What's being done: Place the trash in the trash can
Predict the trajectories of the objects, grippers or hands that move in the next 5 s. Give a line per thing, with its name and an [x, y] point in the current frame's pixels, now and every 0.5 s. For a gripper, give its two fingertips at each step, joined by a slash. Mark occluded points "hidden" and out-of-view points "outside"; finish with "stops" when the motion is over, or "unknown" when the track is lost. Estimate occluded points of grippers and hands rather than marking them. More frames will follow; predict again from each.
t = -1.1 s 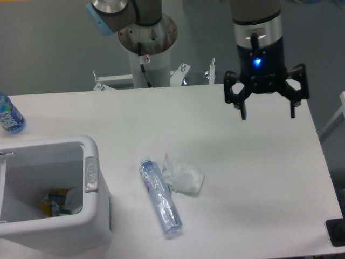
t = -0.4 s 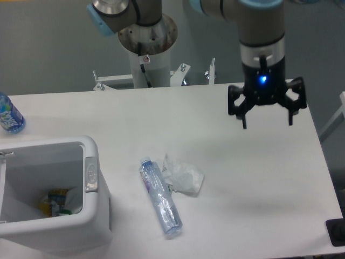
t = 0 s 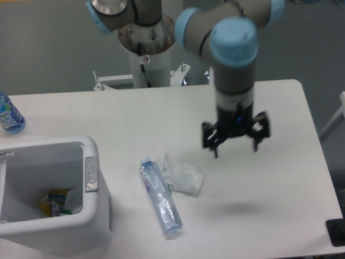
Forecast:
crumpled white wrapper: [183, 177] [183, 177] [183, 178] [198, 182] [213, 187] [219, 193] [151, 186] [51, 183] [53, 196] [54, 201] [54, 201]
gripper: [253, 147]/[217, 154] [212, 169]/[182, 173] [201, 174]/[179, 177] [190, 176]/[190, 176] [201, 176]/[201, 176] [228, 176]/[228, 176] [143, 164]/[143, 164] [33, 160]/[29, 160] [59, 160]/[7, 150] [166, 166]/[121, 169] [212, 180]/[175, 185]

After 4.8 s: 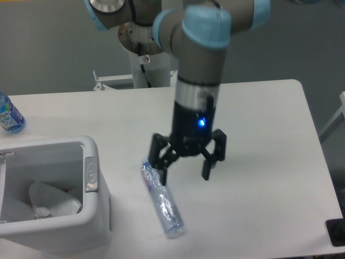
clear plastic bottle: [162, 197] [162, 197] [162, 197] [162, 197] [162, 197] [163, 199] [165, 197] [184, 201] [190, 200] [140, 177] [78, 172]
gripper: [202, 177]/[163, 182] [209, 196]/[177, 200] [187, 210]/[156, 213] [185, 212]/[155, 215] [185, 216]/[156, 220] [180, 217]/[159, 220] [181, 217]/[160, 220] [204, 211]/[179, 214] [219, 209]/[190, 213] [190, 172]/[155, 170] [83, 184]/[47, 178]

